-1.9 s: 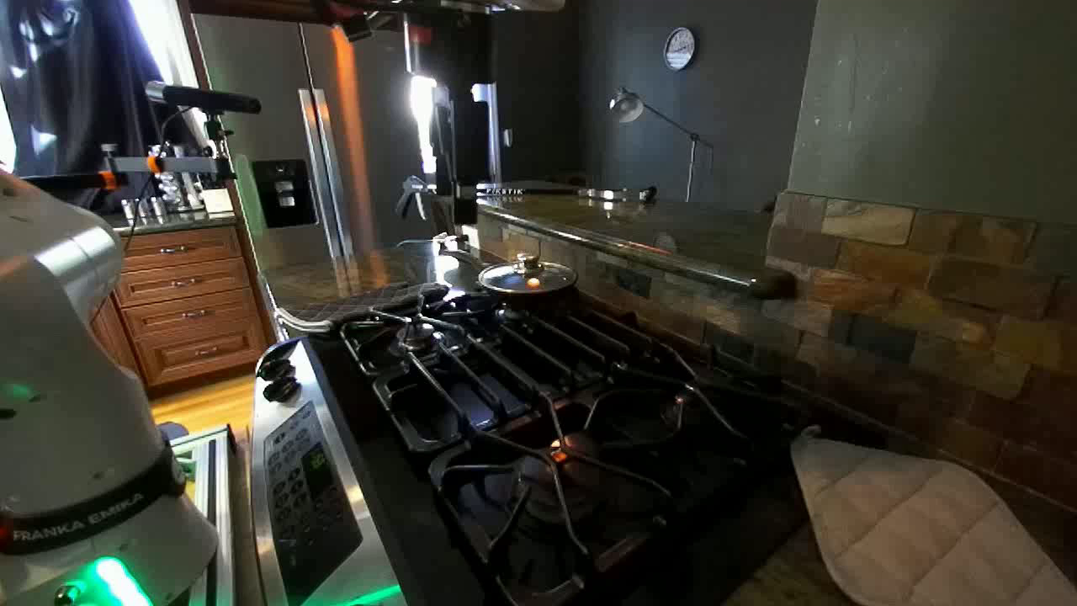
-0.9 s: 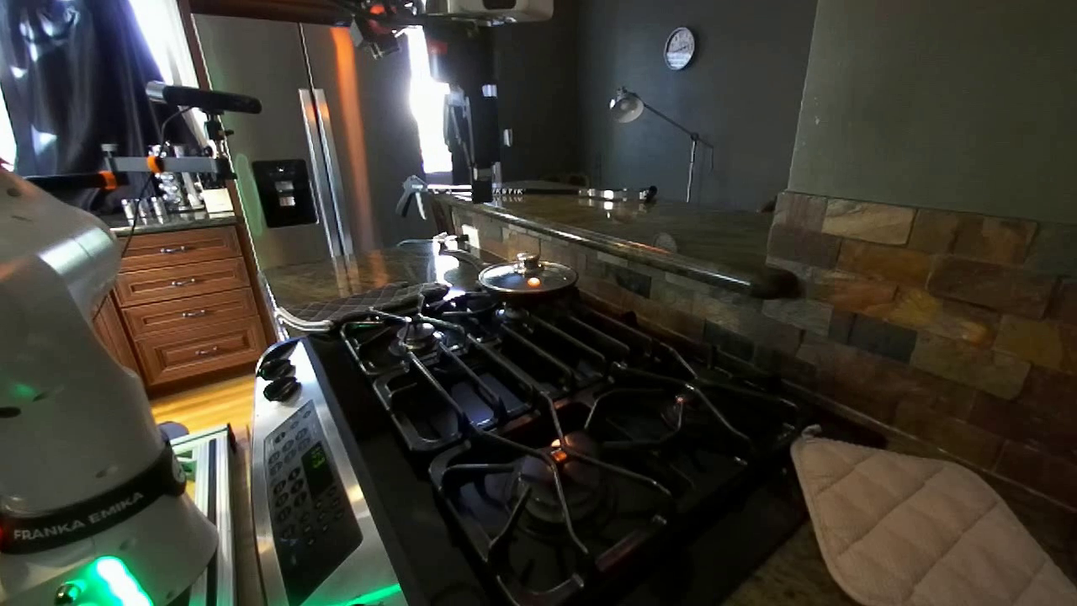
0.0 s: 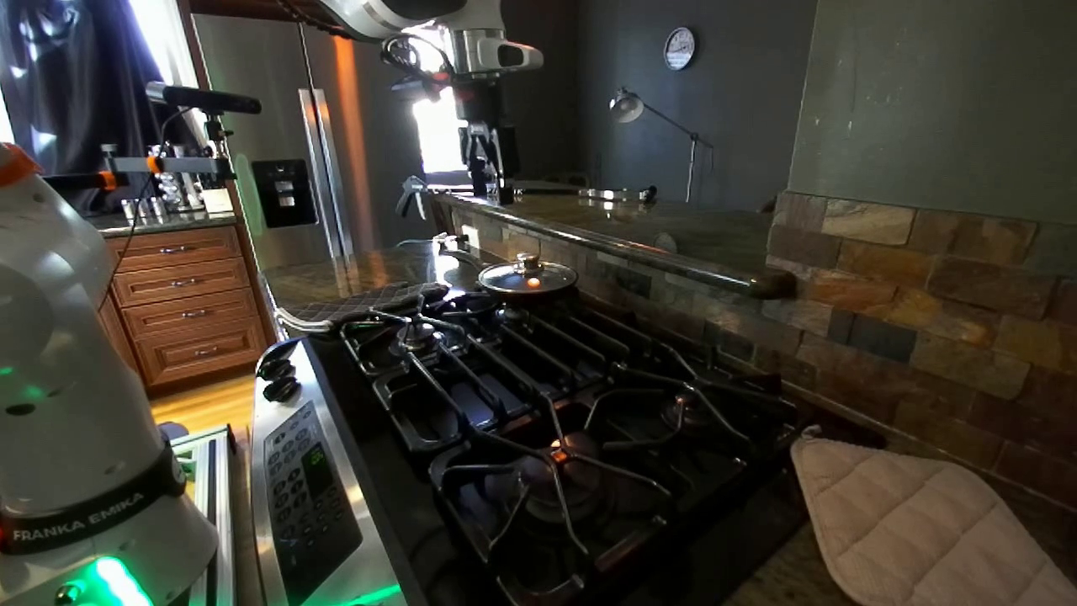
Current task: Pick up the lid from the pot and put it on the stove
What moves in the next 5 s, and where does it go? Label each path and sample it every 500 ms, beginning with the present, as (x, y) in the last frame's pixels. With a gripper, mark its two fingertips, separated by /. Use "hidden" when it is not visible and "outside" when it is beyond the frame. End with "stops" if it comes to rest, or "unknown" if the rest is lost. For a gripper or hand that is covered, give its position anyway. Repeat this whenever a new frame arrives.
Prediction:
gripper: (508, 204)/(483, 196) (511, 208)/(486, 200) (519, 224)/(492, 215) (527, 235)/(498, 227) (528, 239)/(501, 230) (536, 251)/(508, 242) (542, 257)/(515, 248) (544, 258)/(517, 249) (545, 264)/(520, 256) stops

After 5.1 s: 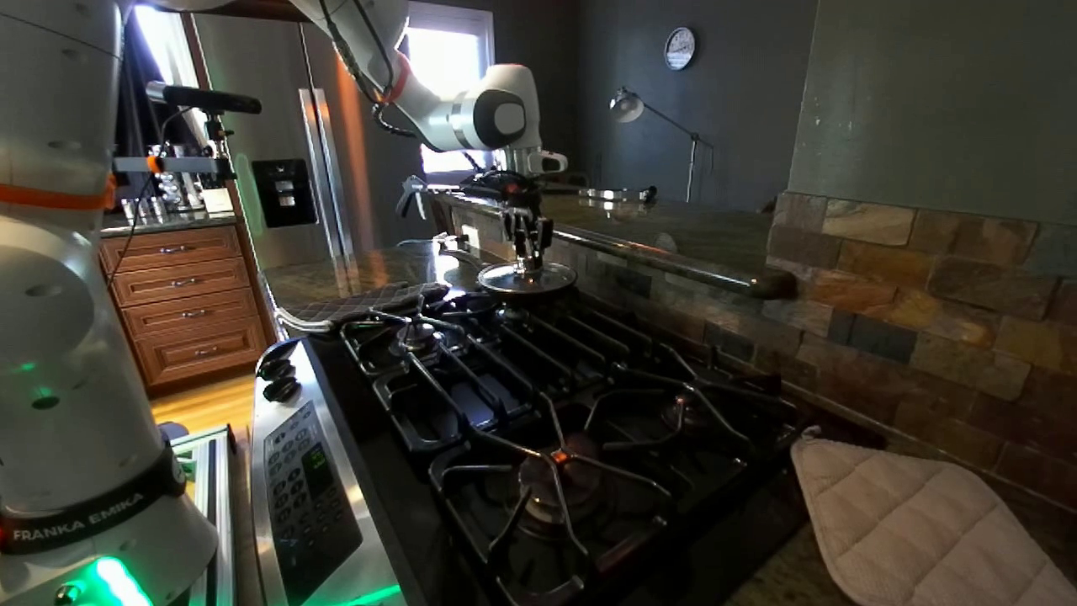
glass lid with metal knob: (528, 276) (528, 276) (529, 271) (530, 263) (533, 255) (538, 264) (536, 283) (533, 304) (532, 319) (537, 327) (535, 333)
gripper: (538, 266)/(524, 262) (538, 266)/(524, 262) (539, 263)/(525, 259) (540, 252)/(526, 248) (543, 241)/(529, 237) (550, 249)/(537, 245) (546, 268)/(533, 263) (545, 292)/(534, 284) (543, 307)/(532, 298) (547, 316)/(536, 306) (542, 324)/(533, 312)

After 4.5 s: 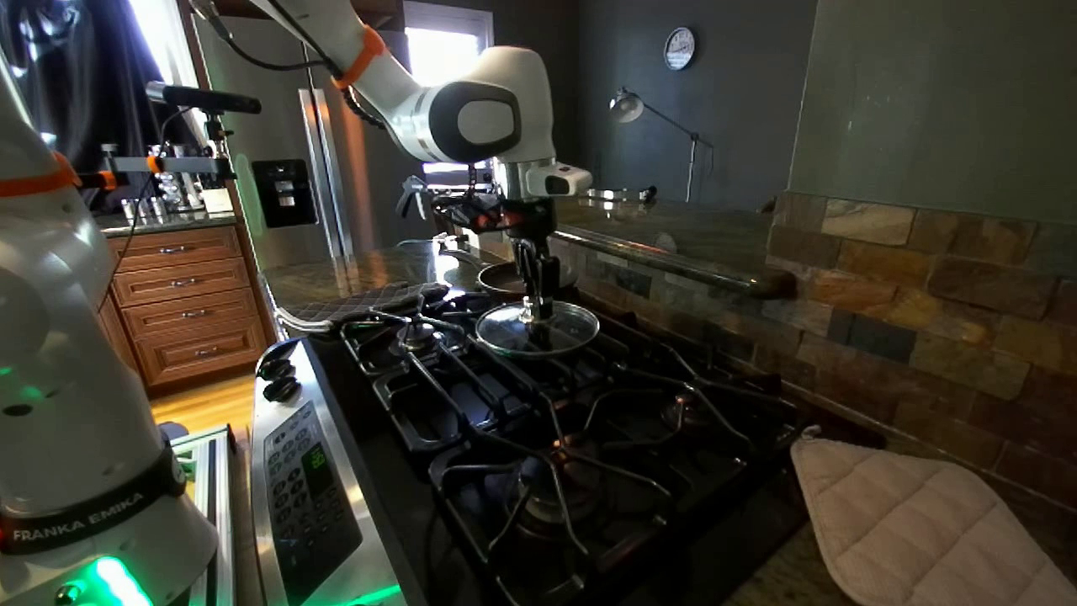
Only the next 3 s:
gripper: (547, 316)/(536, 306) (542, 323)/(533, 312) (540, 329)/(531, 317) (545, 331)/(532, 313) (550, 321)/(533, 299) (551, 273)/(530, 255) (530, 222)/(507, 212)

